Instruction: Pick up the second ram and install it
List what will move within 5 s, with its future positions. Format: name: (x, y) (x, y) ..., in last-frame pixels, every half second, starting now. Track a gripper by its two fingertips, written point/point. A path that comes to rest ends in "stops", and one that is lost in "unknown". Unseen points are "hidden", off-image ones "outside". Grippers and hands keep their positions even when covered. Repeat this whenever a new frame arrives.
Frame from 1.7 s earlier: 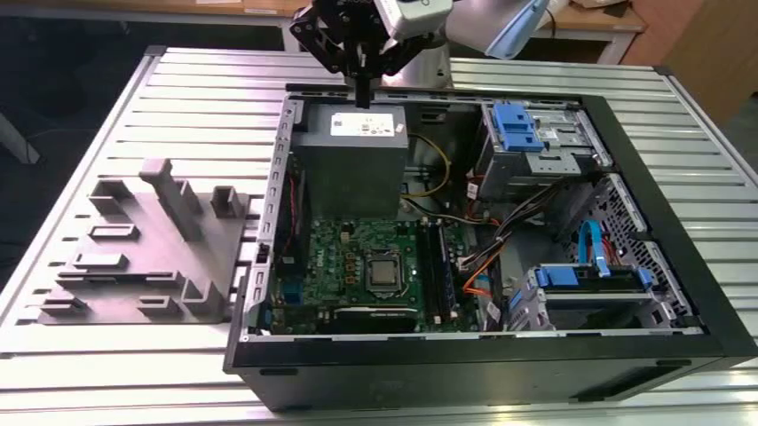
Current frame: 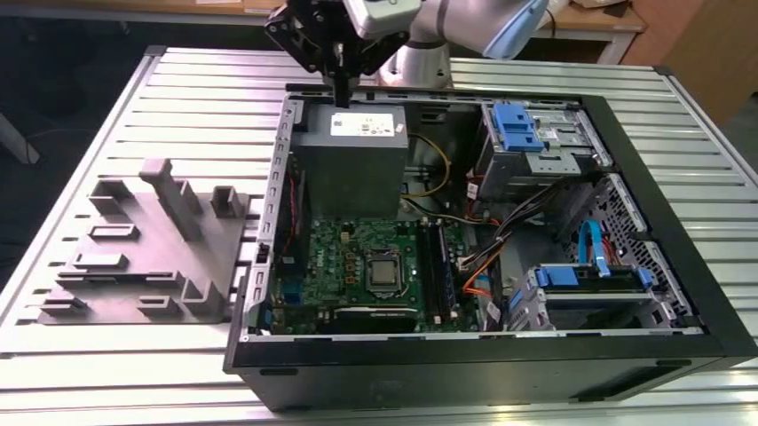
gripper: (346, 103)/(346, 103) (334, 103)/(334, 103) (324, 102)/(324, 102) (314, 102)/(314, 102) (305, 102)/(305, 102) (295, 102)/(295, 102) (285, 102)/(285, 102) (276, 102)/(276, 102) (266, 102)/(266, 102) (257, 102)/(257, 102) (249, 102)/(249, 102)

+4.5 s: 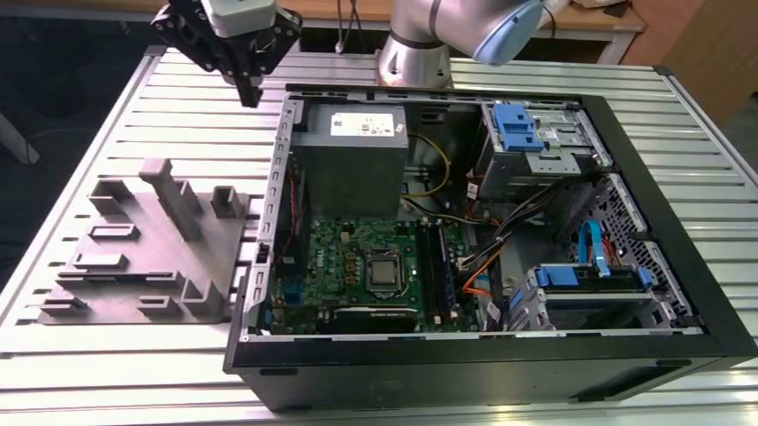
gripper: (257, 102)/(257, 102) (249, 102)/(249, 102) (241, 104)/(241, 104) (231, 107)/(231, 107) (225, 109)/(225, 109) (219, 113)/(219, 113) (211, 118)/(211, 118) (201, 122)/(201, 122) (190, 126)/(190, 126) (179, 131)/(179, 131) (169, 135)/(169, 135)

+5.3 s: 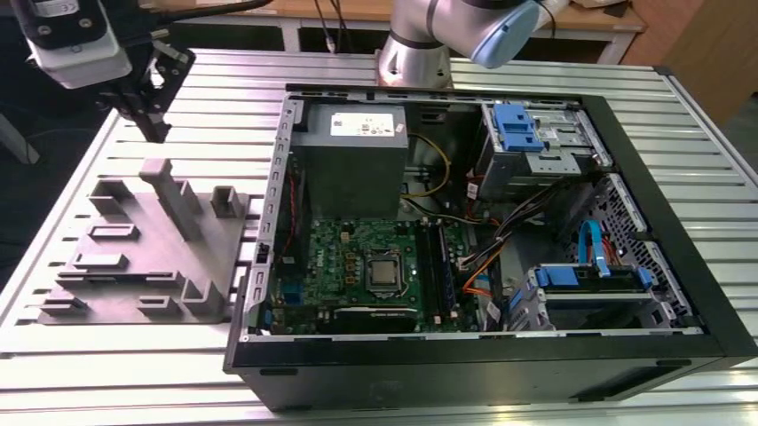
gripper: (163, 137)/(163, 137) (155, 141)/(155, 141) (147, 146)/(147, 146) (140, 151)/(140, 151) (134, 157)/(134, 157) (129, 163)/(129, 163) (124, 170)/(124, 170) (119, 177)/(119, 177) (116, 185)/(116, 185) (112, 192)/(112, 192) (108, 199)/(108, 199)

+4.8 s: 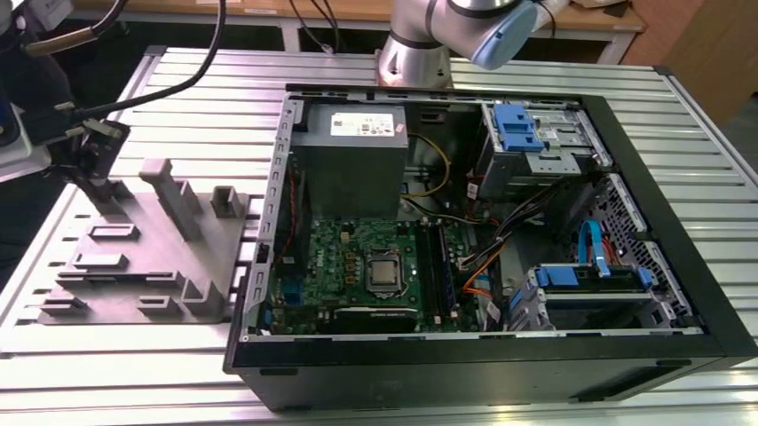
gripper: (110, 196)/(110, 196) (105, 203)/(105, 203) (101, 210)/(101, 210) (98, 216)/(98, 216) (93, 221)/(93, 221) (89, 225)/(89, 225) stops

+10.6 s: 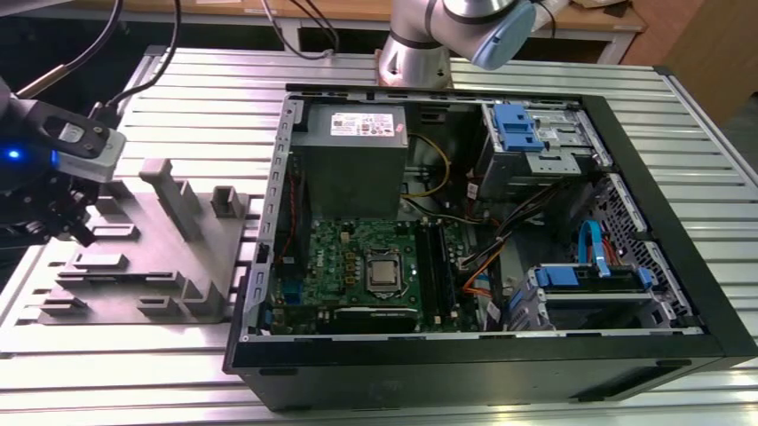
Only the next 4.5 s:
gripper: (90, 240)/(90, 240) (91, 242)/(91, 242) (92, 244)/(92, 244) (93, 246)/(93, 246) (94, 248)/(94, 248) (95, 250)/(95, 250) (95, 250)/(95, 250) (96, 254)/(96, 254) (98, 258)/(98, 258) (100, 260)/(100, 260)

